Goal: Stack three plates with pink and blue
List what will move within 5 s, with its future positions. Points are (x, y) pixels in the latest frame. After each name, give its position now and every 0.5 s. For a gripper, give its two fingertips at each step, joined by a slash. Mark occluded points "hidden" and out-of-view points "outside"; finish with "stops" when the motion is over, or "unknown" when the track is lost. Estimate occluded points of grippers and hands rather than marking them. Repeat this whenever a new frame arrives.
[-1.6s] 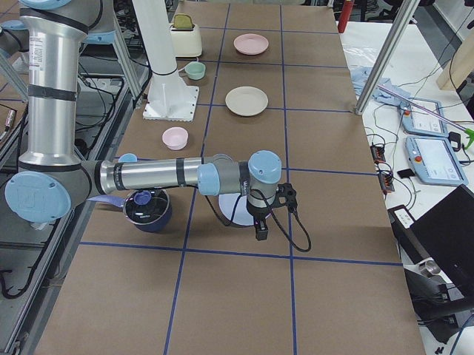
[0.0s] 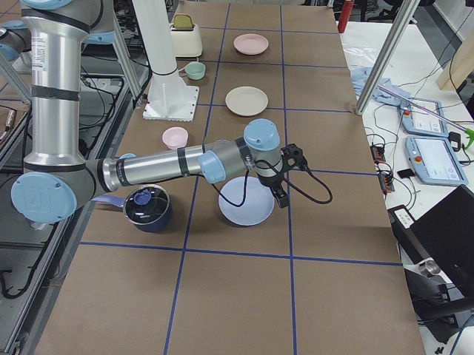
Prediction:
pink plate: (251, 44) (251, 44) (251, 44) (251, 44) (251, 44) (250, 45) (251, 45) (257, 44) (256, 57) (252, 78) (248, 94)
robot's left gripper: outside outside/(272, 4) (268, 17)/(265, 22) (262, 31)/(258, 35) (259, 37)/(255, 41) (257, 41)/(254, 44) (255, 43)/(255, 43) (262, 40)/(262, 40) (265, 50)/(265, 50) (254, 75)/(254, 75) (253, 84)/(252, 84)

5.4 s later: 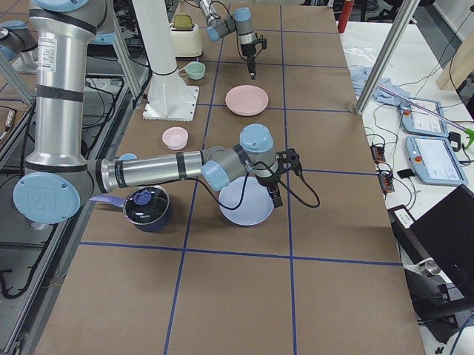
light blue plate: (247, 201) (247, 201) (247, 201) (247, 200) (253, 190) (261, 165) (272, 123) (273, 101) (262, 100) (251, 98) (244, 98)
robot's left gripper: (256, 79)/(255, 82) (273, 53)/(268, 59) (278, 42)/(272, 49) (278, 42)/(272, 48) (278, 41)/(272, 48) (278, 37)/(272, 44) (283, 18)/(276, 25) outside/(278, 5) stops
robot's right gripper: (271, 183)/(278, 204) (257, 190)/(262, 211) (247, 210)/(251, 230) (245, 218)/(247, 228) (253, 215)/(253, 215) (275, 187)/(275, 188) (282, 138)/(282, 139) (263, 113)/(263, 114) (245, 110)/(245, 111) (244, 108)/(244, 110) (258, 98)/(258, 111)

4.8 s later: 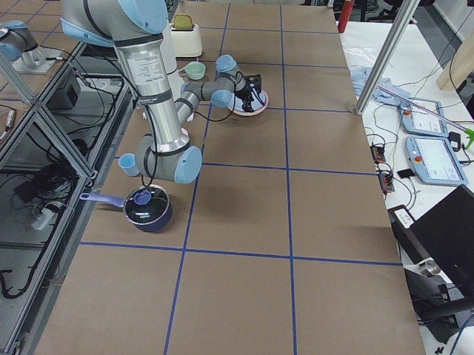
robot's left gripper: outside/(277, 5) (278, 0)/(271, 7) outside/(266, 5) outside/(265, 4) stops
robot's right gripper: (252, 102)/(252, 112) (270, 100)/(271, 115) (286, 130)/(292, 145) (268, 191)/(276, 212) (245, 226)/(253, 250) (242, 233)/(249, 258) stops

